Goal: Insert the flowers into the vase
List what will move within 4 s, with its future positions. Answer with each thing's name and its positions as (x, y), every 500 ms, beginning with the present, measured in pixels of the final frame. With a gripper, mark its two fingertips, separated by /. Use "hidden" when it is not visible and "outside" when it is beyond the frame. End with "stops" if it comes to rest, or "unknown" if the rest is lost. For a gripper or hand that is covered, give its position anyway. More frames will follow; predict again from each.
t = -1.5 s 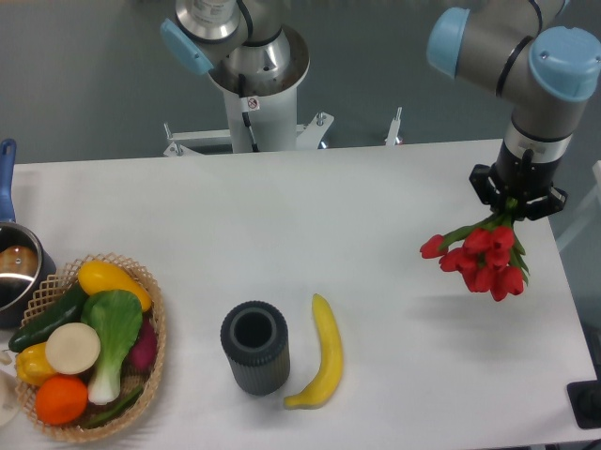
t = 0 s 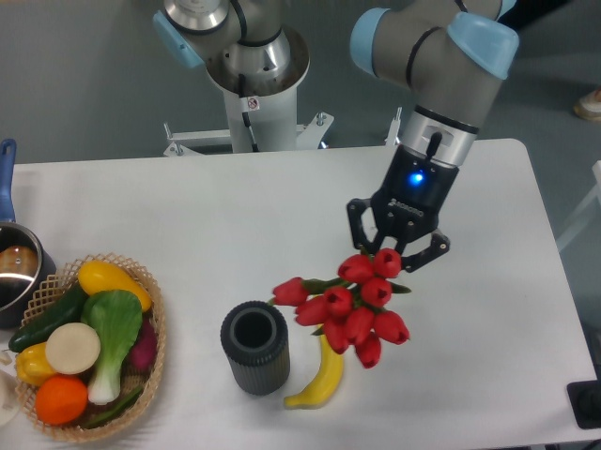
red tulip bouquet: (348, 304) (301, 287) (259, 275) (216, 262) (212, 263) (212, 279) (223, 312) (223, 313) (242, 298)
gripper: (361, 289)/(361, 289) (320, 273)/(320, 273) (271, 262)/(271, 262) (239, 290)/(239, 290) (230, 288)/(230, 288) (228, 292)/(228, 292) (246, 331)/(234, 317) (277, 351)/(233, 304) (309, 340)/(260, 297)

